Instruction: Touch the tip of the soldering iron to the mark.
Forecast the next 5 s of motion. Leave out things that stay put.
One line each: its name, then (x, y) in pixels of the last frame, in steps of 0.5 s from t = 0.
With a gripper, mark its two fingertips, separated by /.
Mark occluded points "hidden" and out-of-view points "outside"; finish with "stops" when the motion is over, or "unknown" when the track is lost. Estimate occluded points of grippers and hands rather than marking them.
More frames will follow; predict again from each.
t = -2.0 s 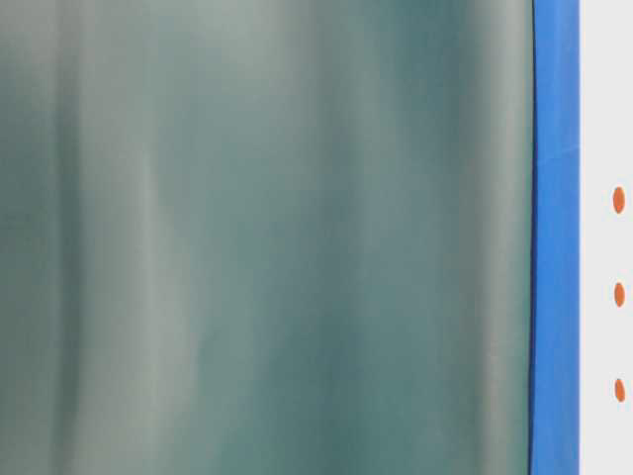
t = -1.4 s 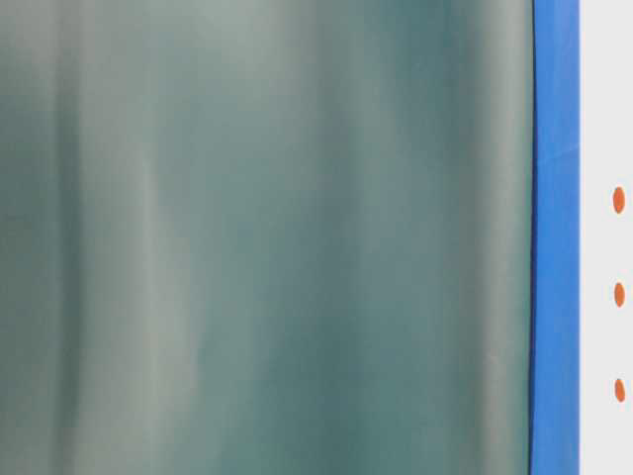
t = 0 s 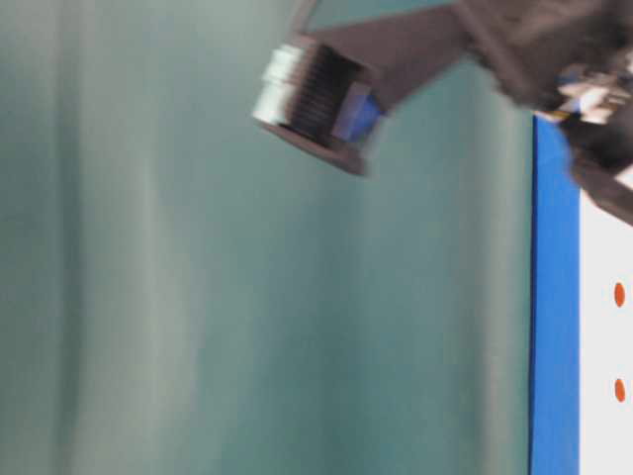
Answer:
red soldering iron: hidden hidden hidden hidden hidden (507, 283) (472, 262) (446, 245) (481, 206) (487, 199) (489, 198)
black robot gripper: outside outside outside outside outside (542, 260)/(512, 257) (498, 244)/(478, 241) (465, 231)/(452, 229) (498, 188)/(484, 191) (504, 180)/(490, 184) (505, 178)/(492, 182)

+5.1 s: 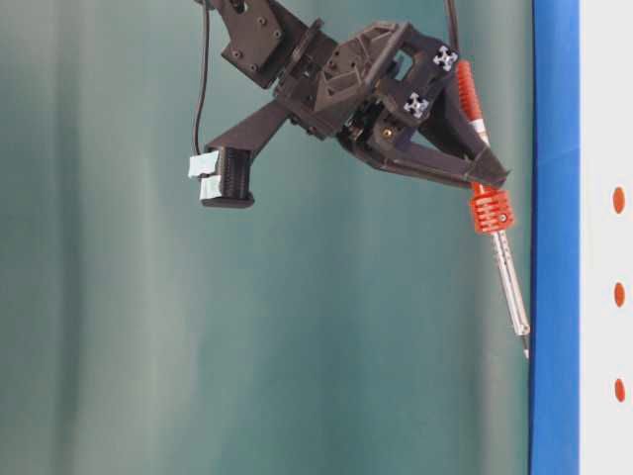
red soldering iron: (489, 198) (507, 207) (559, 230) (566, 229) (570, 229) (571, 228) (571, 228) (530, 220) (419, 213) (418, 199) (416, 141)
black robot gripper: (505, 178)/(492, 182) (524, 187)/(510, 191) (576, 206)/(561, 211) (583, 207)/(569, 212) (589, 206)/(573, 211) (590, 205)/(574, 210) (590, 205)/(574, 210) (547, 199)/(532, 203) (437, 195)/(422, 199) (436, 181)/(421, 185) (433, 122)/(419, 128)

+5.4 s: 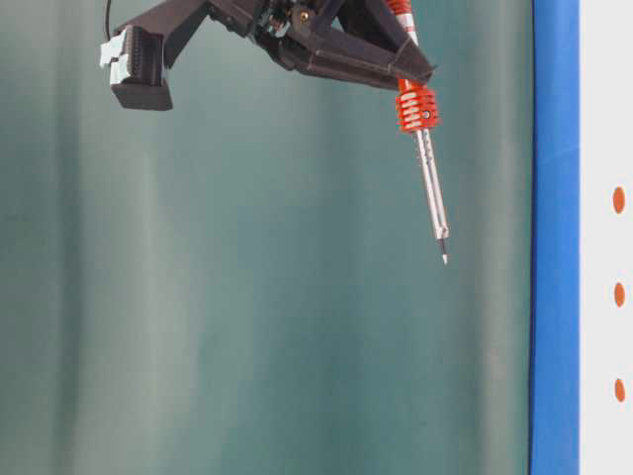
red soldering iron: (414, 96) (414, 96) (434, 100) (514, 119) (563, 126) (578, 125) (582, 125) (580, 124) (577, 121) (485, 126) (429, 121)
black robot gripper: (431, 75)/(417, 83) (431, 75)/(417, 83) (451, 79)/(436, 87) (529, 97)/(514, 107) (579, 103)/(564, 113) (597, 102)/(580, 112) (601, 101)/(585, 111) (600, 100)/(583, 110) (595, 98)/(579, 108) (502, 104)/(487, 113) (446, 100)/(432, 109)

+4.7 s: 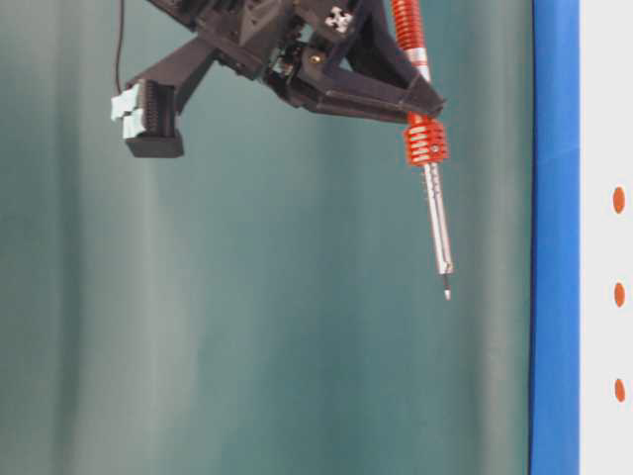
red soldering iron: (424, 130) (432, 116) (430, 44) (428, 17) (431, 17) (451, 20) (517, 30) (574, 39) (576, 40) stops
black robot gripper: (441, 108)/(427, 117) (450, 94)/(435, 103) (445, 24)/(431, 32) (442, 0)/(428, 7) (444, 0)/(430, 6) (465, 1)/(451, 9) (532, 8)/(517, 19) (591, 14)/(574, 26) (594, 15)/(578, 27) stops

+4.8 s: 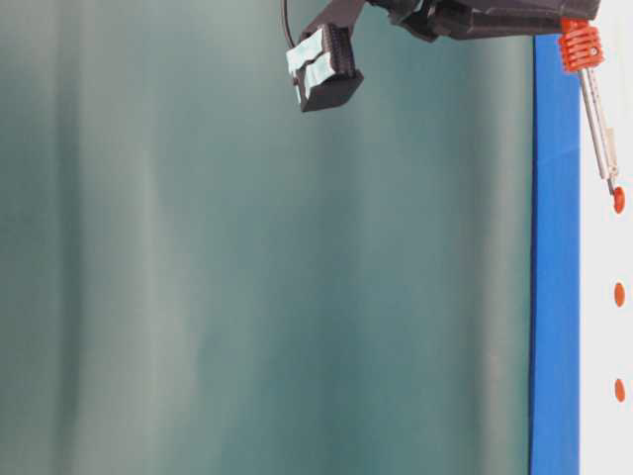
red soldering iron: (578, 36) (574, 36) (456, 52) (417, 52) (419, 38) (448, 2) (488, 92) (528, 182) hidden hidden hidden
black robot gripper: (596, 11)/(580, 23) (592, 12)/(576, 23) (474, 30)/(458, 39) (437, 29)/(421, 38) (438, 14)/(420, 24) outside outside (568, 144)/(534, 153) outside outside outside

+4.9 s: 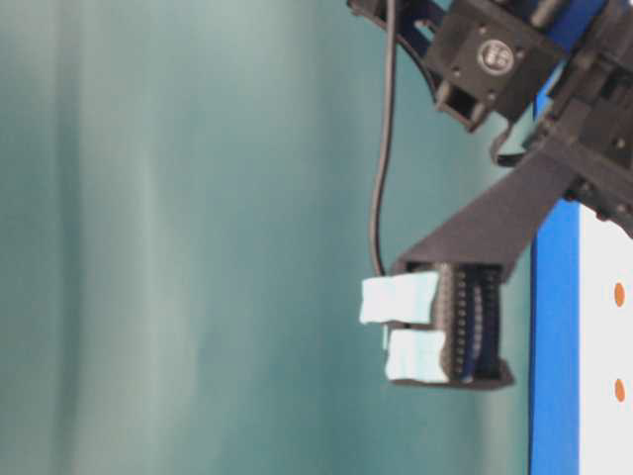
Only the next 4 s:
black robot gripper: outside outside outside (631, 237)/(631, 267) (631, 236)/(579, 252) (525, 250)/(503, 249) (453, 196)/(443, 197) (359, 66)/(338, 76) outside

